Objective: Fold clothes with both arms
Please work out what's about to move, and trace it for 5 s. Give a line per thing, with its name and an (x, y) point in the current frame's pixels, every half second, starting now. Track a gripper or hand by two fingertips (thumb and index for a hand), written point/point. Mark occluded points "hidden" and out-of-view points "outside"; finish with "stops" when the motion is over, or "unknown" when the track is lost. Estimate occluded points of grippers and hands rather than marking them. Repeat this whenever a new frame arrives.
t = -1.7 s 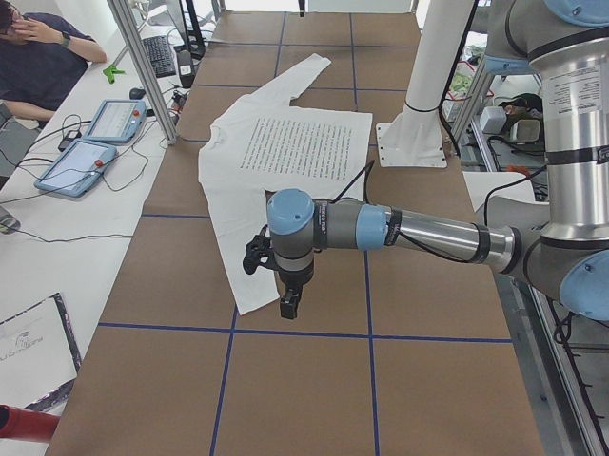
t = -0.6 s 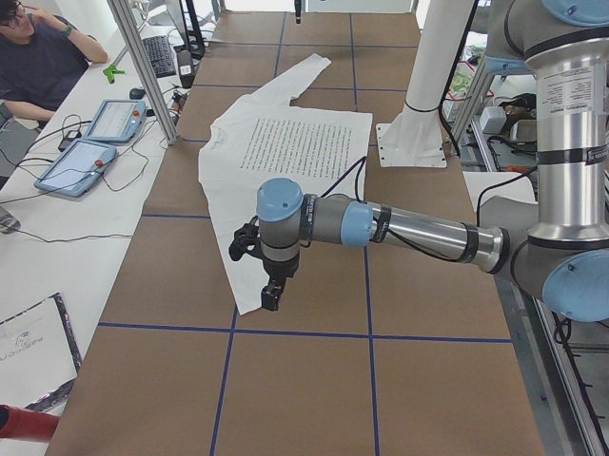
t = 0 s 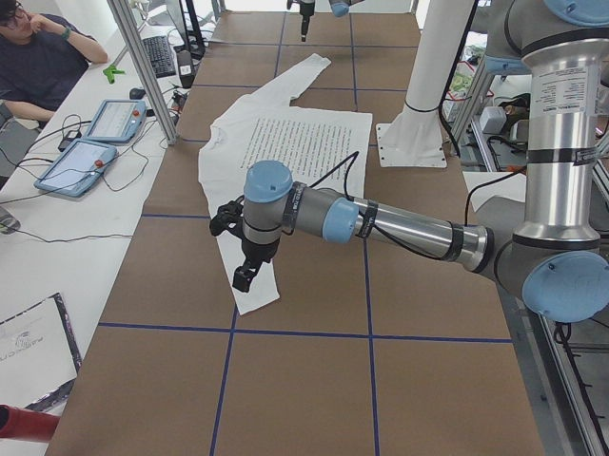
robot's right gripper: (305, 41)/(307, 34) (314, 55)/(318, 48) (321, 59)/(323, 52) (324, 61)/(326, 54) (325, 61)/(326, 58) (323, 59)/(323, 59) (297, 63)/(297, 63) (270, 79)/(270, 79) (250, 107)/(250, 107) (260, 137)/(260, 137) (272, 152)/(272, 152)

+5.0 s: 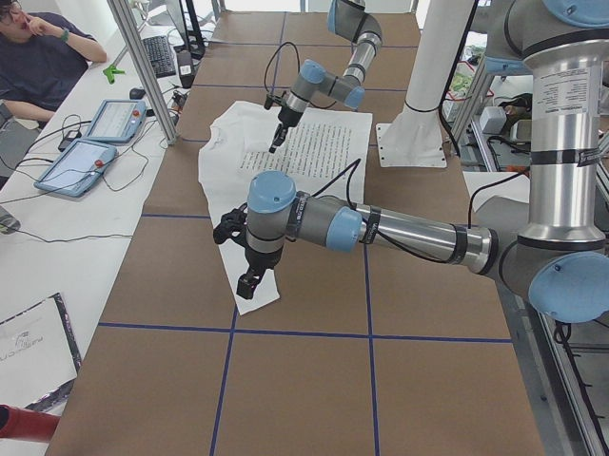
robot's left gripper: (249, 295)/(269, 269) (249, 296)/(269, 269) (248, 297)/(268, 270) (243, 293)/(264, 267) (243, 292)/(264, 266) (244, 293)/(265, 267) (245, 293)/(265, 267) (243, 292)/(264, 266) (219, 280)/(242, 256) (212, 280)/(234, 255) (229, 294)/(245, 267)
robot's right gripper: (271, 152)/(271, 152) (278, 157)/(278, 157) (281, 160)/(281, 151) (274, 155)/(277, 142) (271, 163)/(275, 152) (269, 174)/(273, 163) (271, 180)/(274, 169) (272, 183)/(276, 172) (261, 167)/(268, 157) (246, 143)/(254, 130) (240, 98)/(245, 86)

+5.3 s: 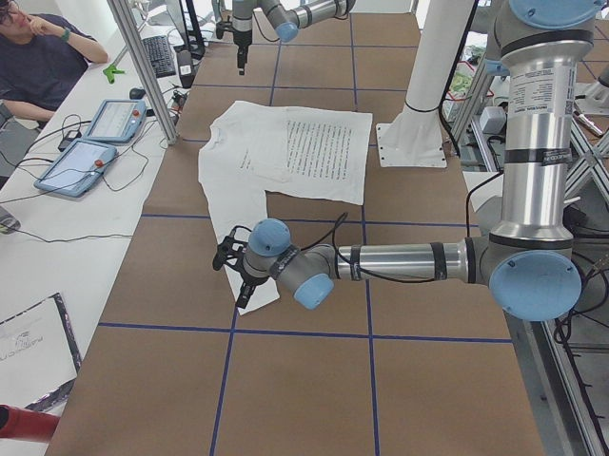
robot's left gripper: (242, 300)/(254, 273) (260, 308)/(268, 284) (267, 306)/(275, 284) (270, 304)/(279, 283) (271, 302)/(279, 283) (271, 302)/(278, 286) (271, 303)/(278, 288) (272, 301)/(278, 289) (274, 297)/(276, 293) (273, 289)/(274, 289) (269, 250)/(269, 249)
robot's right gripper: (243, 74)/(246, 63) (254, 47)/(254, 38) stops

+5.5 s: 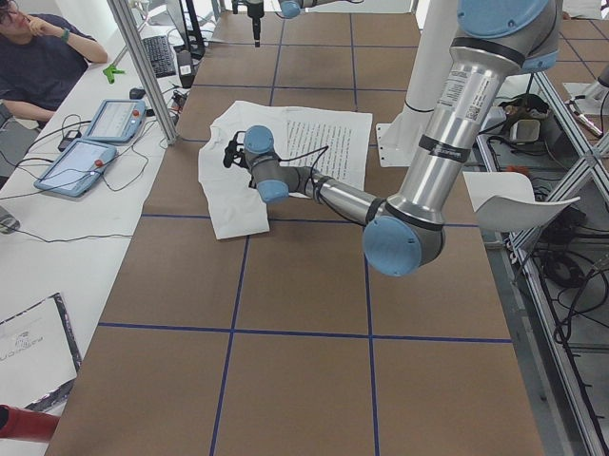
white long-sleeve shirt with printed text: (278, 160) (281, 154) (285, 149) stops
robot's left gripper: (258, 180)/(258, 179) (262, 121)/(262, 120) (278, 99)/(278, 98) (291, 92)/(291, 91) (299, 98)/(301, 95) (300, 109)/(310, 93) (297, 124)/(309, 109) (302, 152)/(314, 135) (316, 181)/(327, 163) (337, 196)/(344, 178) (350, 201)/(355, 183)
robot's right gripper: (259, 46)/(259, 37) (259, 46)/(259, 37) (259, 45)/(259, 36) (259, 46)/(259, 36) (259, 46)/(259, 37) (259, 46)/(260, 37) (272, 54)/(274, 45) (302, 69)/(305, 60) (334, 84)/(338, 74) (351, 92)/(355, 82) (352, 93)/(356, 83)

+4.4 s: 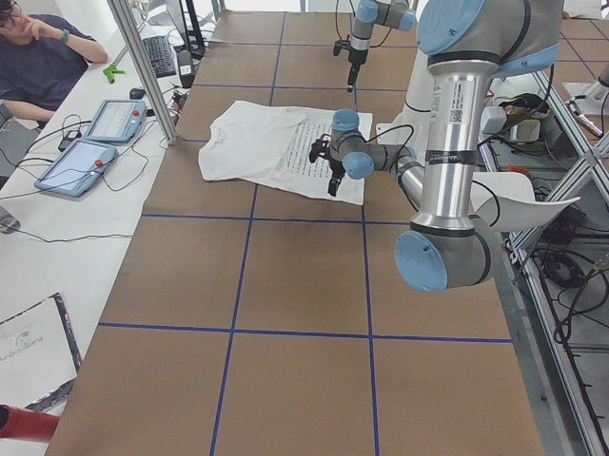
robot's left gripper: (334, 195)/(342, 177) (349, 200)/(354, 182) (355, 204)/(360, 187) (358, 203)/(361, 193) (360, 199)/(360, 197) (360, 193)/(361, 193) (361, 189)/(361, 189) stops
robot's right gripper: (350, 92)/(354, 82) (352, 93)/(356, 83) (352, 93)/(356, 83) (352, 93)/(356, 83) (352, 93)/(356, 83) (355, 95)/(359, 85) (361, 102)/(366, 93) (365, 110)/(369, 101) (366, 115)/(371, 105) (367, 118)/(371, 108) (367, 120)/(371, 111)

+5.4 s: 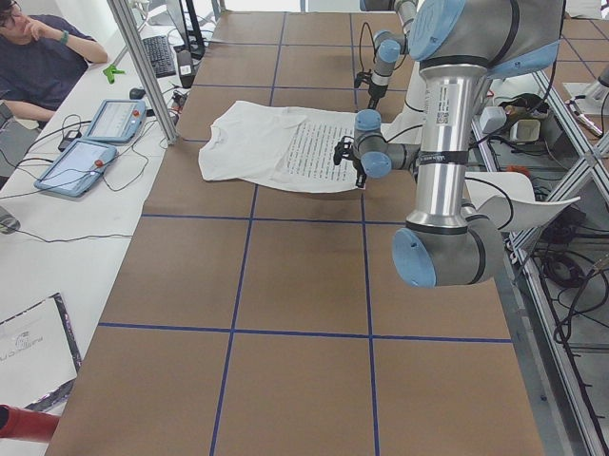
white long-sleeve shirt with printed text: (286, 147) (286, 147) (286, 147) (287, 146) (287, 145) (288, 143) (295, 142) (302, 142) (292, 142) (286, 143) (281, 144)
hand on the right: (26, 29)/(20, 21) (26, 29)/(20, 21) (26, 29)/(20, 21) (26, 29)/(20, 22) (26, 32)/(19, 25) (27, 34)/(20, 29) (64, 46)/(65, 46) (98, 58)/(107, 62) (110, 65)/(121, 68) (107, 62)/(117, 67) (104, 59)/(114, 66)
robot's left gripper: (361, 187)/(361, 186) (361, 185)/(361, 185) (361, 185)/(361, 184) (361, 185)/(361, 184) (361, 184)/(361, 183) (368, 172)/(369, 171) (384, 148)/(385, 147) (378, 136)/(378, 135) (330, 131)/(330, 130) (301, 135)/(301, 135) (281, 150)/(281, 149)
robot's right gripper: (368, 120)/(371, 113) (369, 120)/(371, 115) (369, 120)/(371, 114) (369, 120)/(371, 114) (368, 116)/(368, 116) (361, 97)/(361, 97) (370, 76)/(371, 76) (370, 65)/(370, 65) (339, 62)/(340, 61) (303, 62)/(303, 62) (276, 75)/(276, 74)

